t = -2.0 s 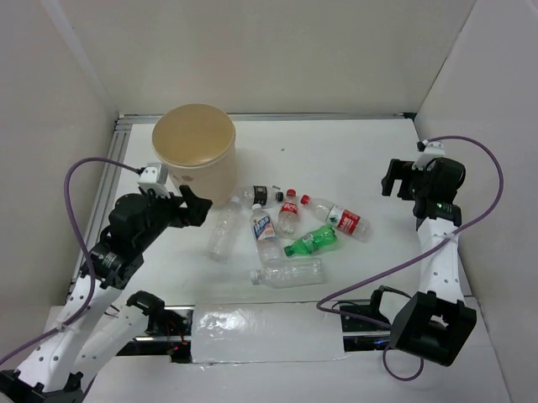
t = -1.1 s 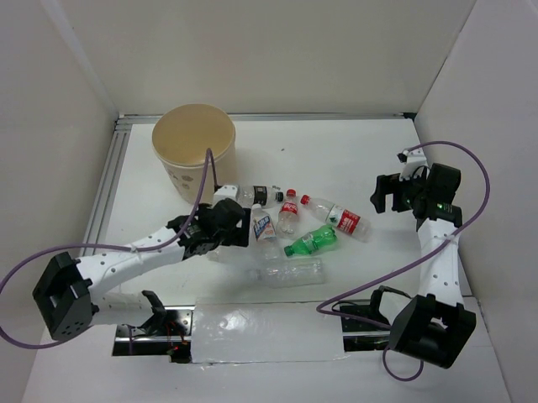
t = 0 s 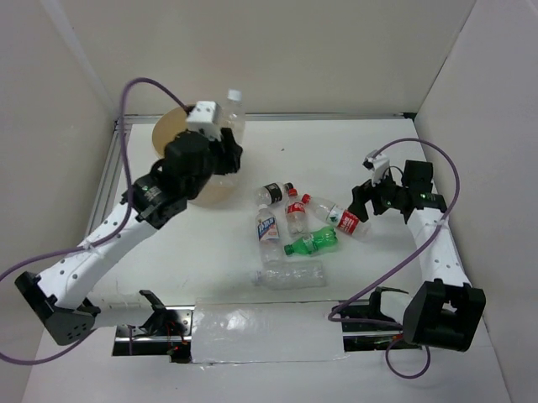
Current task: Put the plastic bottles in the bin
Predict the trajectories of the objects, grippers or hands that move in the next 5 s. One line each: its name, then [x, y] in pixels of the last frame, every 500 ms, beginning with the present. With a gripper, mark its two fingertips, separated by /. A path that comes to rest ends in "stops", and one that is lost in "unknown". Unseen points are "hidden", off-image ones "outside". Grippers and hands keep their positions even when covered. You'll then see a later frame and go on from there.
slim clear bottle with white cap: [230, 134] [190, 112] hidden [208, 158] [208, 158] [208, 158] [208, 158] [208, 158] hidden hidden hidden
large red-label bottle with red cap: [337, 217] [337, 217] [337, 216] [335, 208] [250, 120] [196, 124] [213, 155] [208, 160] hidden [208, 160] [208, 160]
clear bottle with blue and white label: [269, 236] [269, 236] [269, 236] [269, 236] [269, 236] [269, 236] [269, 236] [267, 229] [235, 137] hidden hidden
robot's left gripper: [222, 147]/[241, 149] [183, 129]/[203, 126] [189, 137]/[220, 138] [235, 238]/[261, 248] [244, 259]/[269, 267] [241, 263]/[266, 269] [256, 243]/[283, 246] [263, 248]/[279, 251] [222, 158]/[242, 156] [172, 143]/[201, 136] [215, 175]/[242, 187]
robot's right gripper: [349, 209]/[369, 193] [338, 213]/[357, 195] [326, 220]/[343, 202] [328, 209]/[335, 201] [237, 128]/[242, 113] [178, 139]/[187, 112] [275, 110]/[286, 100] [326, 173]/[331, 169] [329, 203]/[333, 199] [318, 218]/[330, 197] [313, 246]/[314, 222]

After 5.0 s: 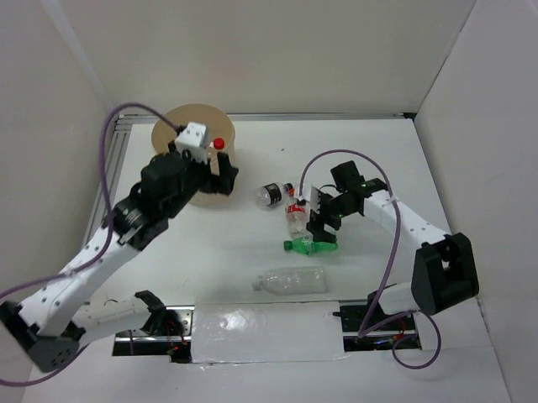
green bottle: [312, 245] [311, 236] [256, 135] [196, 145] [188, 151] [187, 151] [187, 151] hidden [187, 151] stops
large clear unlabelled bottle: [291, 280] [291, 282] [291, 283] [291, 283] [297, 276] [279, 205] [200, 122] hidden [203, 158] stops
small cola bottle with red cap: [296, 214] [296, 214] [297, 215] [297, 215] [297, 215] [297, 215] [297, 215] [297, 215] [301, 218] [280, 128] [191, 107]
small black-label bottle: [272, 194] [272, 194] [272, 194] [272, 194] [272, 194] [272, 194] [272, 194] [272, 194] [262, 189] [260, 186] [261, 185]
robot's left gripper: [207, 160]/[237, 168] [249, 257]/[263, 281] [276, 276]/[288, 302] [273, 268]/[289, 293] [281, 267]/[291, 283] [271, 230]/[285, 244] [172, 129]/[192, 128] [167, 125]/[199, 123] [226, 198]/[253, 215] [245, 243]/[267, 261] [248, 259]/[272, 273]
robot's right gripper: [313, 240]/[315, 216] [322, 255]/[320, 240] [272, 155]/[275, 133] [185, 147]/[192, 120] [274, 113]/[291, 92] [339, 171]/[353, 159] [313, 185]/[326, 174] [296, 192]/[314, 186] [286, 212]/[299, 209] [273, 131]/[284, 121] [180, 112]/[193, 91]

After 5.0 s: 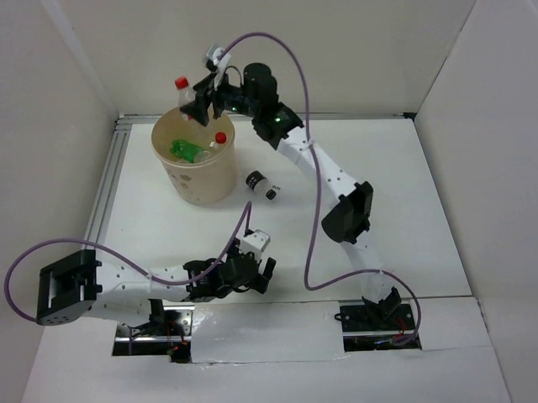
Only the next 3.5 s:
small cola bottle with red cap: [190, 104] [208, 135] [211, 142] stops
small black-label bottle: [261, 185] [261, 185] [261, 186] [263, 183] [268, 147] [225, 115] [199, 135] [196, 148]
robot's left gripper: [248, 259]/[271, 273] [239, 257]/[263, 267] [224, 254]/[249, 262] [222, 254]/[247, 262] [222, 253]/[247, 261] [228, 258]/[252, 267] [230, 259]/[254, 268] [241, 247]/[266, 259]
robot's right gripper: [181, 108]/[193, 87] [228, 95]/[240, 83] [253, 173]/[268, 157] [255, 190]/[271, 176] [267, 174]/[276, 167] [215, 102]/[225, 89] [204, 134]/[221, 111] [304, 141]/[332, 126]

